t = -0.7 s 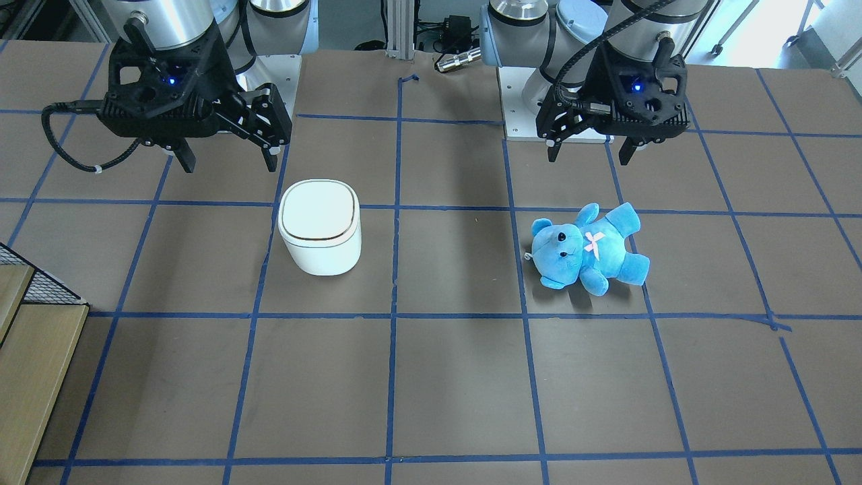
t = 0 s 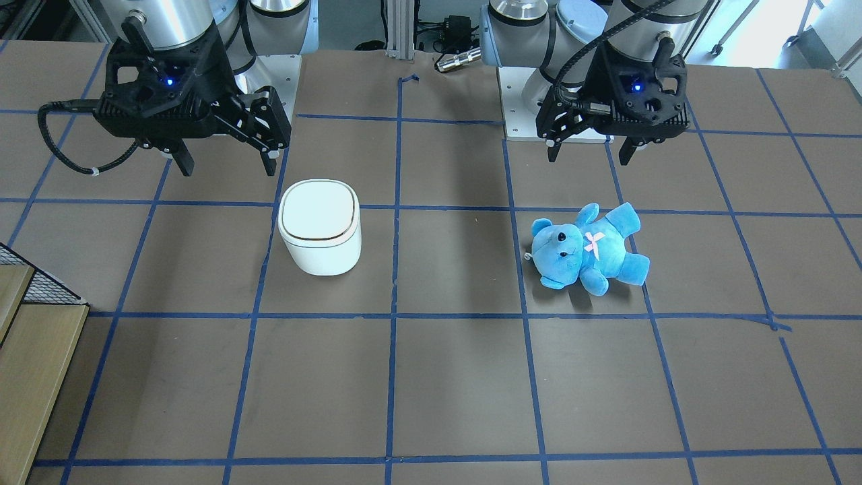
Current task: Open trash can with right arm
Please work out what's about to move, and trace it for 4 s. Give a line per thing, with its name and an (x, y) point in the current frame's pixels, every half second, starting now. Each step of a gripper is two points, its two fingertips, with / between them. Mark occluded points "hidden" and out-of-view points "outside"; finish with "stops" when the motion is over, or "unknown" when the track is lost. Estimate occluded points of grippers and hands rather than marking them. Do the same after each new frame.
robot's right gripper: (268, 171)/(193, 170) (275, 167)/(240, 165) (303, 189)/(303, 189) (309, 208)/(309, 208) (310, 209)/(310, 209) (311, 204)/(301, 203) (312, 168)/(254, 164) (281, 164)/(208, 158) (278, 163)/(205, 157)

